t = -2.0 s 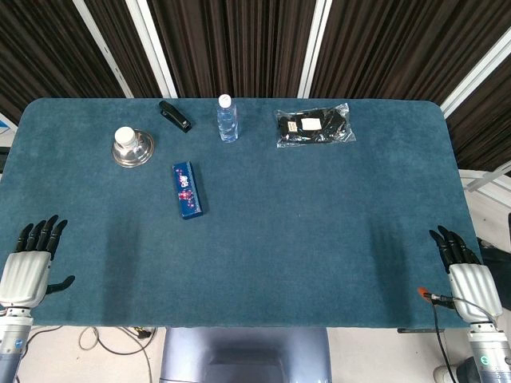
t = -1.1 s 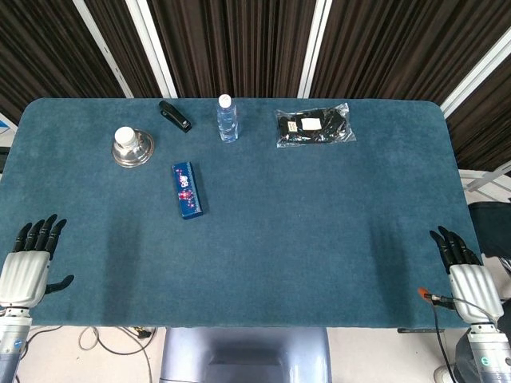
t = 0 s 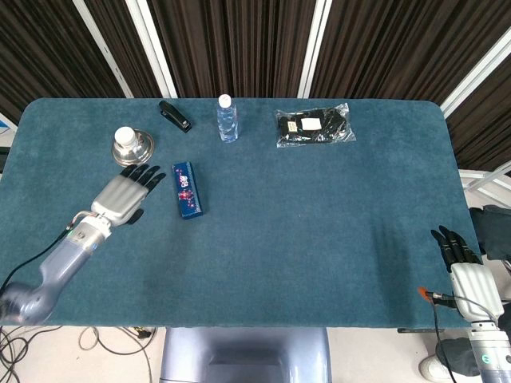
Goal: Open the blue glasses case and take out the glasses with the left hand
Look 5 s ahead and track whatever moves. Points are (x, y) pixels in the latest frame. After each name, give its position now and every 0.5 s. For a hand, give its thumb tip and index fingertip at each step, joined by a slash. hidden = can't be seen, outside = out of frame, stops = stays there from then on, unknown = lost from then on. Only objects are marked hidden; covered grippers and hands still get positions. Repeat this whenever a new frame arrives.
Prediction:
blue glasses case: (188, 190) (188, 190) (188, 190) (188, 191) (187, 193) (186, 194) (181, 203) (174, 219) (164, 235) stops
left hand: (142, 211)/(165, 175) (166, 200)/(190, 169) (178, 202)/(202, 174) (175, 204)/(198, 177) (168, 208)/(192, 181) (170, 208)/(193, 181) (162, 218)/(186, 191) (154, 234)/(180, 207) (140, 252)/(166, 223) (136, 254)/(162, 220) (142, 233)/(165, 182)

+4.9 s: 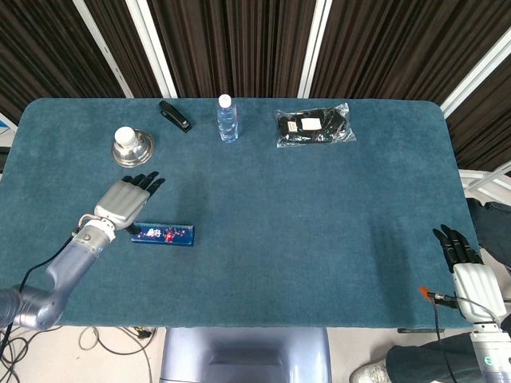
blue glasses case: (163, 234) (163, 234) (163, 234) (163, 234) (163, 234) (163, 234) (163, 233) (163, 231) (162, 227) (161, 223) (160, 220)
left hand: (140, 231)/(164, 180) (149, 242)/(165, 190) (156, 247)/(172, 198) (161, 243)/(177, 200) (162, 243)/(179, 203) (161, 242)/(177, 203) (161, 241)/(177, 201) (162, 237)/(176, 199) (162, 230)/(175, 195) (156, 215)/(168, 181) (146, 203)/(154, 165)

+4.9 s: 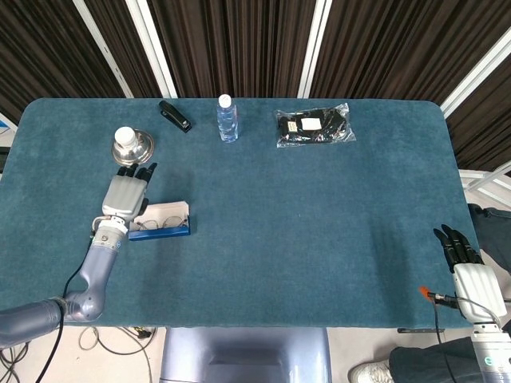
blue glasses case: (160, 221) (161, 215) (161, 215) (161, 215) (161, 215) (158, 220) (163, 229) (169, 238) (172, 243) stops
wire-framed glasses: (161, 225) (161, 225) (161, 225) (161, 225) (161, 225) (163, 228) (171, 233) (179, 238) (183, 240) stops
left hand: (147, 200)/(156, 164) (141, 212)/(149, 171) (130, 237)/(144, 195) (124, 255)/(140, 217) (123, 261)/(136, 227) (126, 269)/(140, 236) (145, 274)/(159, 243) (164, 277)/(179, 246) (177, 270)/(194, 238) (185, 262)/(203, 231) (188, 263)/(209, 233)

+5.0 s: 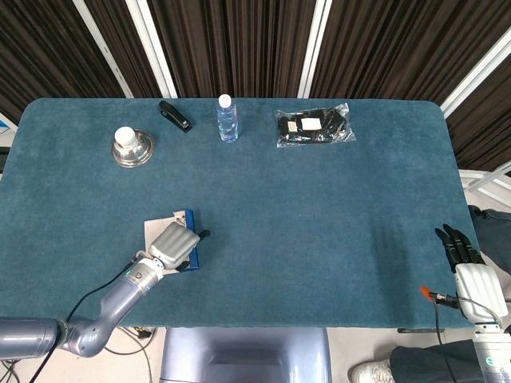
blue glasses case: (172, 243) (172, 243) (177, 243) (181, 242) (191, 239) (193, 233) stops
wire-framed glasses: (183, 240) (183, 240) (188, 238) (190, 235) (197, 228) (196, 221) stops
left hand: (188, 263)/(209, 233) (187, 263)/(208, 235) (200, 258)/(221, 228) (203, 243)/(220, 212) (212, 233)/(228, 202) (207, 219)/(218, 189) (196, 213)/(207, 184) (184, 213)/(194, 185) (187, 212)/(194, 189) (192, 213)/(198, 193) (195, 214)/(200, 197)

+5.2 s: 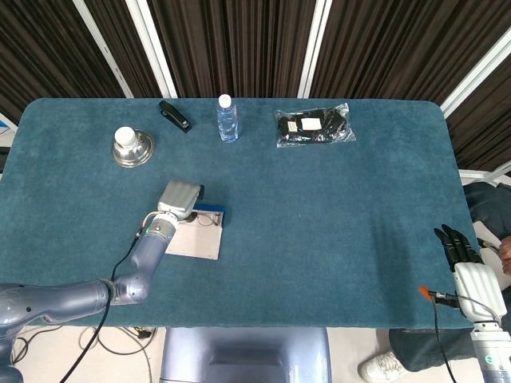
blue glasses case: (193, 231) (193, 231) (192, 230) (190, 229) (185, 224) (179, 223) (180, 214) (180, 212) (177, 205) (182, 199) (184, 198)
wire-framed glasses: (196, 218) (196, 218) (195, 218) (193, 217) (187, 211) (182, 210) (181, 211) (179, 235) stops
left hand: (196, 214)/(200, 198) (196, 212)/(200, 201) (196, 211)/(199, 201) (193, 210)/(197, 200) (187, 205)/(194, 192) (182, 203)/(191, 186) (181, 197)/(190, 179) (181, 195)/(190, 176) (178, 188)/(185, 169) (174, 184)/(181, 159) (173, 206)/(179, 181)

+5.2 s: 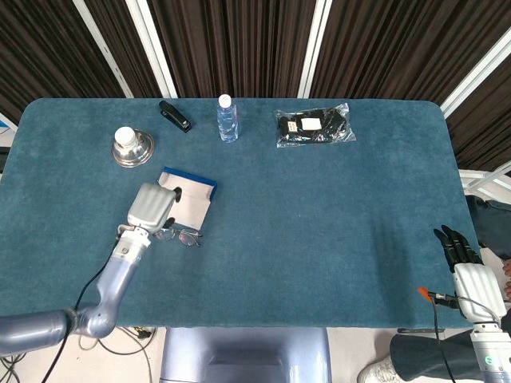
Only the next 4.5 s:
wire-framed glasses: (179, 235) (179, 235) (179, 235) (179, 235) (179, 235) (179, 235) (178, 235) (177, 234) (182, 230) (201, 229)
left hand: (173, 220)/(178, 198) (166, 235)/(171, 219) (170, 236)/(174, 224) (172, 236)/(176, 226) (173, 236)/(176, 226) (175, 235)/(177, 228) (176, 235)/(177, 229) (175, 234)/(177, 228) (180, 230)/(181, 225) (198, 229)/(200, 223)

